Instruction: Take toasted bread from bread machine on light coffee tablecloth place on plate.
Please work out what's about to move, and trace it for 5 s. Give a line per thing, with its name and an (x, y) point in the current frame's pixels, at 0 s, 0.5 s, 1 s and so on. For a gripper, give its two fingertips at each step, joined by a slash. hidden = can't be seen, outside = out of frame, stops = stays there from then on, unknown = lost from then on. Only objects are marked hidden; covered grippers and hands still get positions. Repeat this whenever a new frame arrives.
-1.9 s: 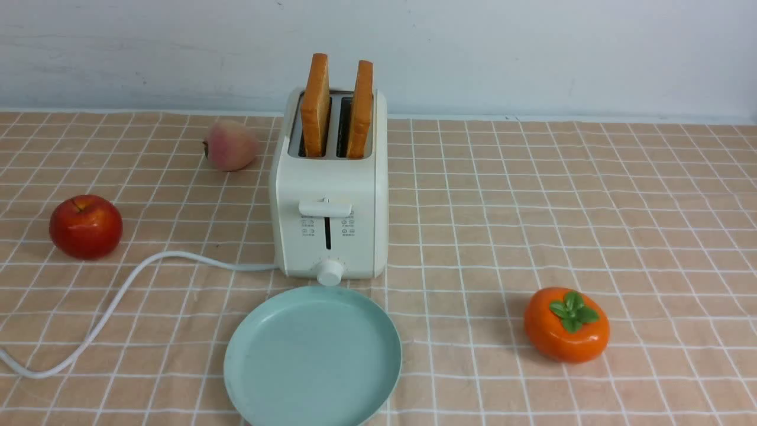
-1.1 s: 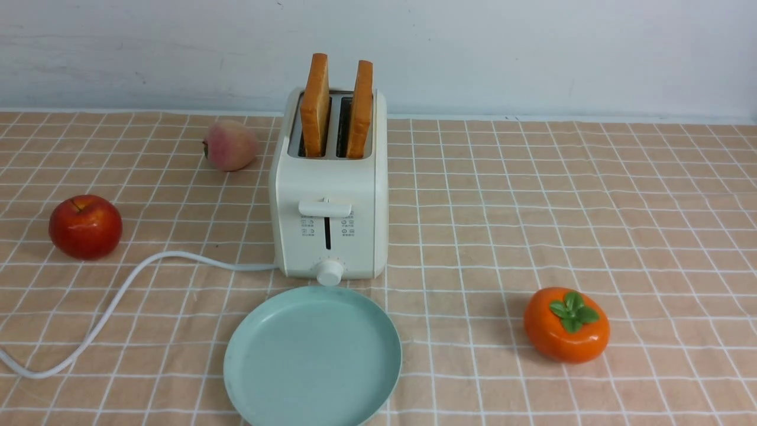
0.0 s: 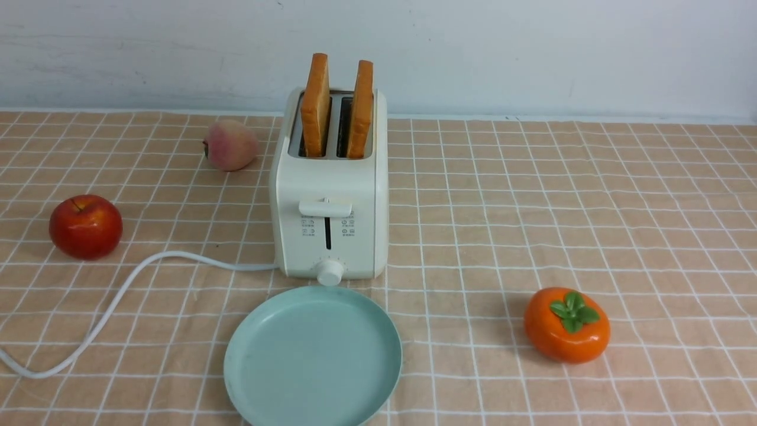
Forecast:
toasted bread slice: (316, 110) (316, 110) (316, 110) (312, 104) (304, 89) (296, 75) (286, 185) (312, 280) (321, 313) (303, 348) (299, 355)
robot's left gripper: outside (20, 305)/(20, 305) (142, 141)/(142, 141) (245, 85)/(275, 75) (293, 110)/(333, 99) (319, 103)/(323, 102) (231, 105)/(237, 104) (308, 296)/(312, 294) (307, 313)/(328, 305) (213, 337)/(228, 336) (27, 333)/(27, 333)
robot's right gripper: outside outside (705, 421)/(706, 421) (695, 379)/(697, 380) (686, 372)/(688, 373) (673, 371)/(678, 372) (672, 372)/(679, 373) (671, 371)/(679, 372) (670, 371)/(680, 372) (665, 367)/(677, 370) (564, 194)/(567, 195)

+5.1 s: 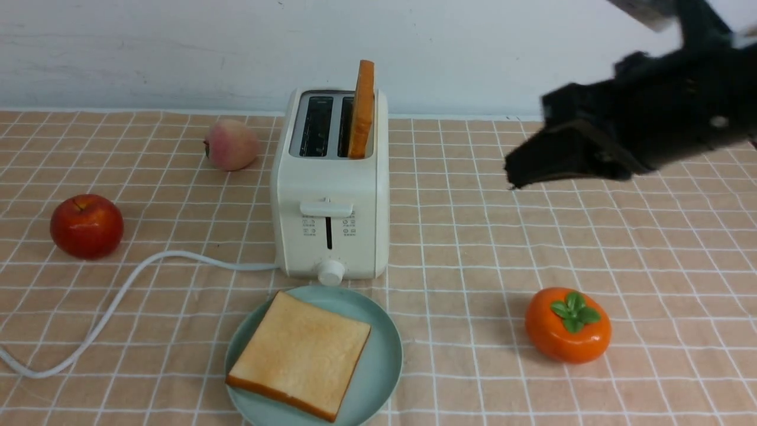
toasted bread slice: (361, 114) (361, 114) (375, 128) (389, 143) (320, 305) (323, 352) stops
robot's right gripper: (517, 169)/(520, 170) (362, 86)/(408, 97) (364, 63)/(373, 65) (412, 9)/(424, 11) (324, 303)/(332, 305) (343, 288)/(379, 292) (483, 151)/(484, 151) outside outside outside outside

